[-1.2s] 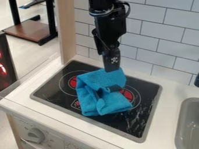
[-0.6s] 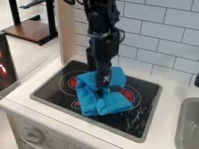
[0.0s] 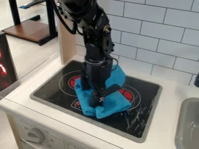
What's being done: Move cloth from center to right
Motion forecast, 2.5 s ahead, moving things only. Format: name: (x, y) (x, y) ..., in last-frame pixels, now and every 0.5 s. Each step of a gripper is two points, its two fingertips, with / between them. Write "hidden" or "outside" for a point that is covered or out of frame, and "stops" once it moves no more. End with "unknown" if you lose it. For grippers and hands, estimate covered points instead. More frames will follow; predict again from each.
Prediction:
blue cloth: (102, 93) (106, 93) (115, 95) (122, 98) stops
black robot gripper: (86, 91)/(95, 107) (89, 91)/(100, 107) (99, 93)/(112, 109) (105, 96)/(124, 111) (105, 95)/(127, 108) (103, 91)/(127, 105)

